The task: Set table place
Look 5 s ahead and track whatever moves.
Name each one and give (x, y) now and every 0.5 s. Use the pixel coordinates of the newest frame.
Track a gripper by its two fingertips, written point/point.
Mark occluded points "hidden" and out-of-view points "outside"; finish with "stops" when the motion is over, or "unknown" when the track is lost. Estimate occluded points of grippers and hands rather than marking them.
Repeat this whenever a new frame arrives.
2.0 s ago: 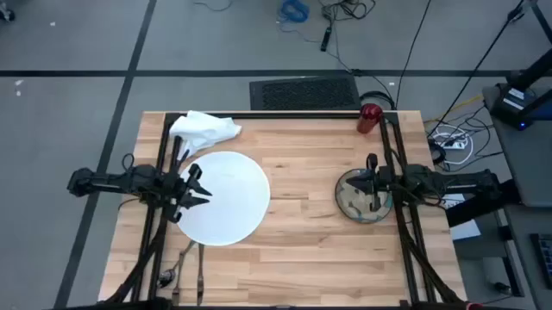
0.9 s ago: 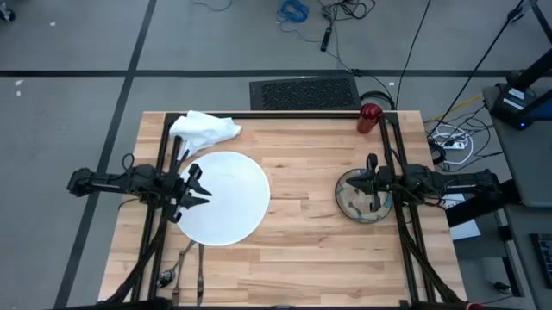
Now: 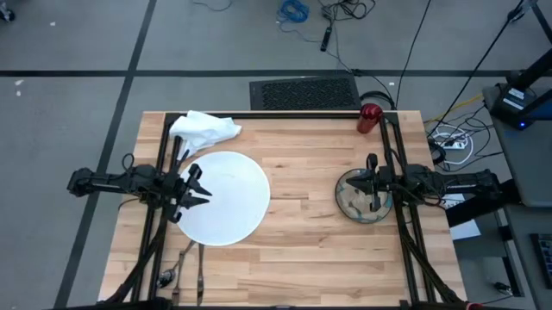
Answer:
large white plate: (221, 198) (221, 198) (221, 198) (221, 198) (221, 198) (221, 198) (221, 198) (221, 198) (222, 197) (237, 195) (269, 189)
robot's left gripper: (211, 198)/(209, 202) (211, 198)/(209, 202) (209, 196)/(208, 201) (199, 193)/(197, 199) (206, 193)/(204, 198) (222, 183)/(221, 187) (232, 185)/(233, 188) (232, 184)/(234, 187) (236, 179)/(238, 182) (258, 178)/(260, 181) (292, 175)/(293, 178)
robot's right gripper: (346, 181)/(346, 181) (346, 181)/(346, 181) (346, 181)/(346, 181) (346, 181)/(346, 181) (346, 181)/(346, 181) (348, 177)/(348, 177) (356, 189)/(356, 189) (352, 197)/(352, 197) (343, 205)/(343, 205) (331, 186)/(331, 186) (312, 183)/(312, 183)

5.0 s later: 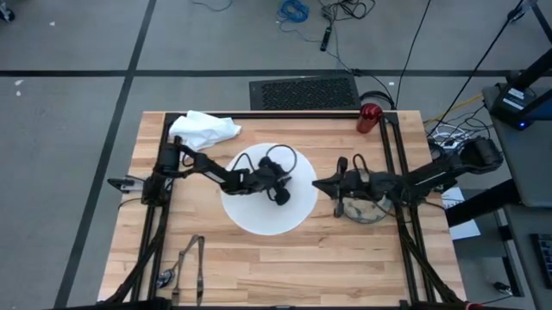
large white plate: (269, 189) (270, 189) (270, 189) (270, 189) (285, 191) stops
small patterned plate: (364, 195) (364, 195) (364, 195) (364, 195) (364, 195) (364, 195) (364, 195) (364, 195) (364, 194) (365, 189) (365, 183)
robot's left gripper: (292, 175)/(293, 178) (278, 162)/(280, 167) (273, 173)/(275, 178) (272, 185)/(273, 190) (268, 199)/(269, 204) (266, 205)/(267, 210) (270, 210)/(271, 215) (276, 214)/(276, 218) stops
robot's right gripper: (312, 183)/(312, 183) (308, 181)/(308, 181) (286, 182)/(286, 182) (291, 184)/(291, 184) (307, 187)/(307, 187) (308, 184)/(308, 184) (327, 211)/(331, 205) (344, 223)/(347, 217) (353, 215)/(357, 210) (354, 210)/(357, 205) (358, 203)/(358, 202)

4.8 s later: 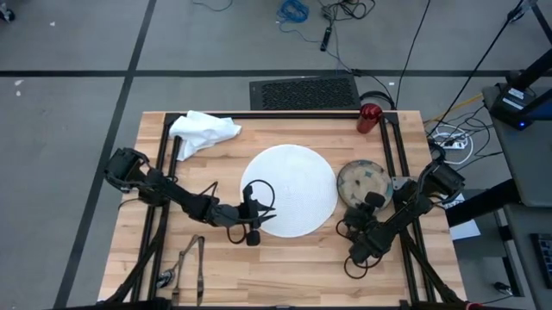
small patterned plate: (365, 185) (365, 181) (330, 180) (296, 180) (289, 181) stops
robot's left gripper: (276, 212)/(277, 217) (276, 211)/(277, 216) (272, 213)/(272, 218) (260, 213)/(260, 218) (259, 212)/(260, 217) (259, 207)/(260, 212) (259, 205)/(260, 209) (254, 189)/(256, 194) (232, 148)/(235, 151) (215, 121)/(219, 123) (206, 116)/(211, 120)
robot's right gripper: (357, 206)/(358, 204) (355, 198)/(355, 198) (314, 199)/(314, 199) (295, 196)/(295, 196) (294, 203)/(294, 203) (294, 210)/(293, 205) (290, 205)/(289, 196) (315, 191)/(318, 181) (319, 199)/(323, 190) (314, 204)/(318, 196) (310, 199)/(314, 191)

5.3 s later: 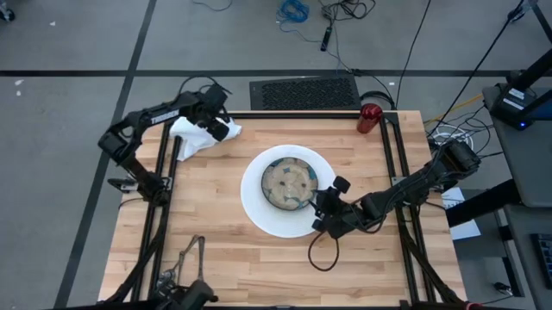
white cloth napkin: (203, 133) (203, 133) (203, 133) (203, 133) (203, 133) (203, 133) (203, 133) (213, 134) (231, 148) (250, 169) (275, 157)
robot's left gripper: (206, 123)/(212, 128) (207, 128)/(213, 133) (222, 134)/(227, 139) (216, 132)/(220, 138) (216, 128)/(221, 133) (217, 129)/(222, 134) (219, 132)/(219, 133) (227, 125)/(227, 125) (237, 123)/(237, 123) (250, 132)/(250, 132) (264, 130)/(264, 130)
robot's right gripper: (309, 200)/(313, 192) (309, 202)/(313, 193) (309, 201)/(313, 193) (309, 201)/(313, 193) (309, 201)/(313, 193) (308, 201)/(313, 192) (308, 201)/(313, 193) (302, 201)/(306, 193) (293, 199)/(297, 190) (283, 199)/(287, 189) (280, 199)/(285, 192)

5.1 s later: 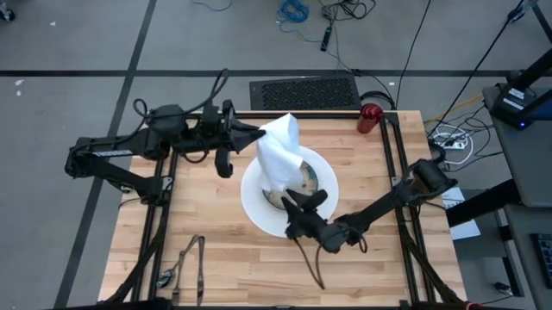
white cloth napkin: (279, 155) (267, 155) (266, 153) (268, 148) (272, 148) (272, 152) (271, 161) (270, 170) (272, 179) (274, 181) (277, 194)
robot's left gripper: (264, 130)/(264, 130) (263, 128)/(263, 128) (262, 122)/(262, 122) (266, 120)/(266, 120) (269, 120)/(269, 120) (268, 128)/(268, 128) (253, 129)/(253, 129) (252, 137)/(252, 137) (252, 141)/(252, 141) (252, 143)/(252, 143) (252, 156)/(252, 156)
robot's right gripper: (283, 195)/(287, 189) (277, 187)/(282, 181) (266, 190)/(273, 181) (260, 180)/(267, 171) (264, 174)/(268, 171) (273, 176)/(273, 176) (286, 185)/(286, 185) (279, 208)/(279, 208) (295, 209)/(295, 209) (302, 214)/(302, 214) (308, 228)/(308, 228)

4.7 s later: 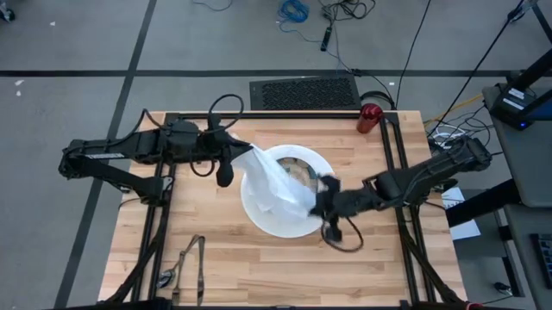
white cloth napkin: (273, 181) (279, 203) (280, 209) (282, 216) (282, 224) (280, 231) (284, 212) (285, 208) stops
robot's left gripper: (252, 145)/(252, 145) (251, 180)/(251, 180) (259, 186)/(259, 186) (259, 170)/(259, 170) (240, 220)/(240, 220) (259, 195)/(259, 195) (260, 165)/(260, 165) (256, 167)/(256, 167) stops
robot's right gripper: (307, 209)/(307, 209) (311, 234)/(311, 234) (326, 200)/(326, 200) (326, 190)/(326, 190) (334, 251)/(334, 251) (334, 206)/(334, 206) (338, 182)/(338, 182) (324, 185)/(326, 179) (322, 180)/(323, 173) (327, 173)/(327, 167) (324, 164)/(324, 158)

